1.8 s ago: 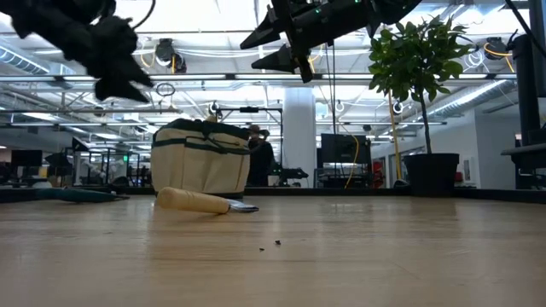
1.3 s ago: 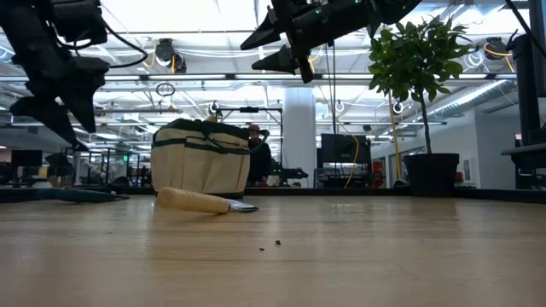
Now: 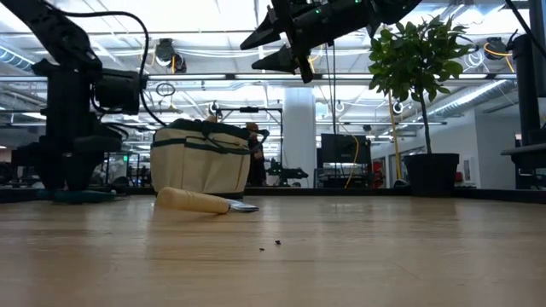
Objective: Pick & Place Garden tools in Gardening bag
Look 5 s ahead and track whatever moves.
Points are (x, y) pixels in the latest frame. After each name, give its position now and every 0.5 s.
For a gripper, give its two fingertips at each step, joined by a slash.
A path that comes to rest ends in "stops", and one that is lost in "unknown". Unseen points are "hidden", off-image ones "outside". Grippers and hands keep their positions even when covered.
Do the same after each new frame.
dark green pruning shears: (78, 196) (77, 196) (79, 185) (101, 125) (138, 44) (184, 27) (223, 36) (246, 43) (248, 49) stops
robot's left gripper: (49, 201)/(69, 202) (57, 205)/(68, 205) (77, 191)/(81, 190) (90, 134)/(94, 132) (128, 55)/(131, 51) (176, 37)/(178, 32) (218, 43)/(220, 38) (236, 51)/(238, 46) (233, 55)/(236, 50) stops
robot's right gripper: (241, 49)/(252, 67) (241, 49)/(252, 67) (241, 48)/(251, 66) (241, 47)/(251, 64) (232, 12)/(238, 26) (230, 3)/(236, 2) (233, 12)/(240, 4) (235, 23)/(239, 14) (238, 35)/(240, 28) (235, 27)/(237, 22) (240, 37)/(241, 32)

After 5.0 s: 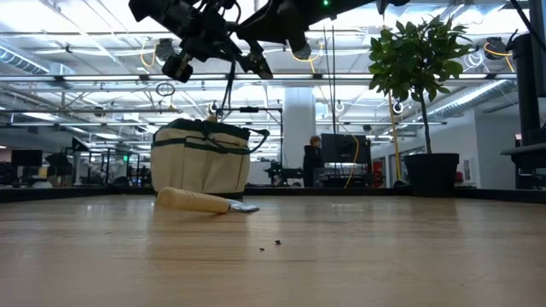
dark green pruning shears: (247, 52) (253, 56) (264, 66) (265, 68) (268, 72) (265, 72) (255, 68) (246, 64) (241, 69) (240, 81) (239, 93)
robot's left gripper: (234, 59)/(237, 53) (241, 63)/(245, 58) (243, 67)/(246, 61) (242, 68)/(246, 61) (241, 77)/(247, 64) (234, 88)/(240, 77) (212, 84)/(216, 75) (193, 64)/(196, 57) (174, 34)/(177, 26) (162, 29)/(165, 20) (159, 34)/(161, 25)
robot's right gripper: (240, 37)/(241, 32) (243, 47)/(244, 41) (245, 49)/(245, 47) (245, 49)/(246, 48) (249, 57)/(250, 56) (251, 63)/(253, 62) (246, 47)/(248, 48) (245, 37)/(247, 40) (237, 58)/(239, 60) (233, 77)/(236, 79) (236, 80)/(239, 82)

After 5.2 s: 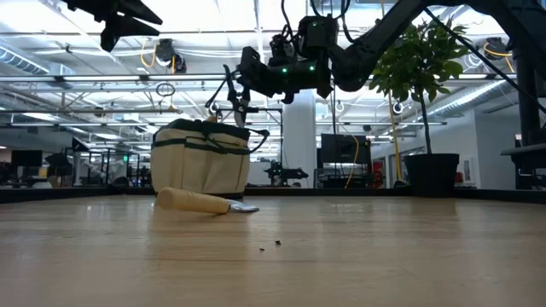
dark green pruning shears: (238, 97) (235, 104) (233, 112) (231, 118) (230, 124) (229, 130) (229, 135) (228, 139) (228, 143) (228, 147) (228, 150)
robot's right gripper: (237, 81)/(239, 83) (237, 82)/(239, 84) (232, 91)/(235, 92) (232, 98)/(235, 99) (231, 103)/(236, 106) (229, 102)/(238, 107) (218, 92)/(227, 98) (215, 108)/(226, 113) (219, 111)/(224, 113) (220, 111)/(224, 113) (222, 125)/(228, 127)

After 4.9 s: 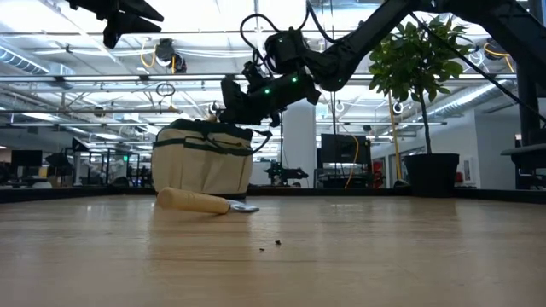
robot's right gripper: (221, 121)/(226, 123) (220, 109)/(229, 111) (220, 102)/(224, 104) (224, 61)/(224, 61) (326, 56)/(326, 56) (487, 48)/(486, 48) outside outside outside outside outside

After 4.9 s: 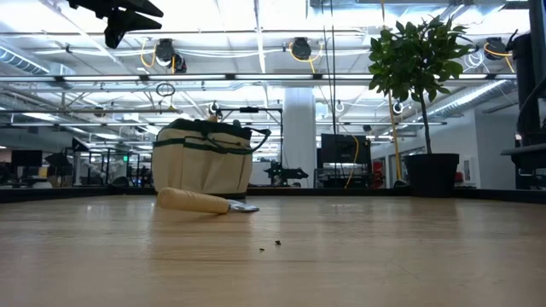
wooden-handled garden tool: hidden hidden (485, 123) (375, 53) (302, 13) hidden hidden (287, 1) (279, 2) (273, 5) (272, 7)
robot's left gripper: (161, 27)/(162, 17) (161, 26)/(161, 15) (160, 15)/(158, 2) (154, 2)/outside outside outside outside outside (274, 13)/outside (279, 17)/outside (278, 2)/outside
robot's right gripper: outside outside outside (358, 62)/(360, 70) (291, 20)/(292, 23) outside outside outside (276, 4)/outside (266, 21)/(265, 15) (267, 23)/(266, 17)

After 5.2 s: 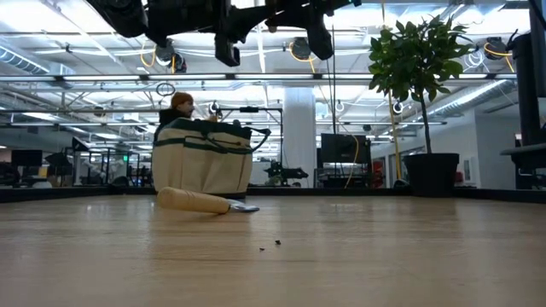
wooden-handled garden tool: (270, 7) (270, 5) (270, 3) (268, 2) (266, 3) (264, 16) (252, 46) (234, 80) (235, 95) (233, 113) (231, 122)
robot's left gripper: (278, 6)/outside (277, 8)/outside (278, 10)/outside (275, 1)/outside (273, 6)/outside (276, 17)/(276, 5) (254, 60)/(256, 53) (237, 77)/(240, 74) (240, 91)/(243, 89) (239, 101)/(243, 100) (236, 104)/(241, 103)
robot's right gripper: (265, 22)/(264, 15) (265, 17)/(264, 10) (265, 20)/(263, 8) (272, 25)/(271, 14) (280, 14)/(282, 4) (286, 11)/(290, 4) (302, 19)/(307, 13) stops

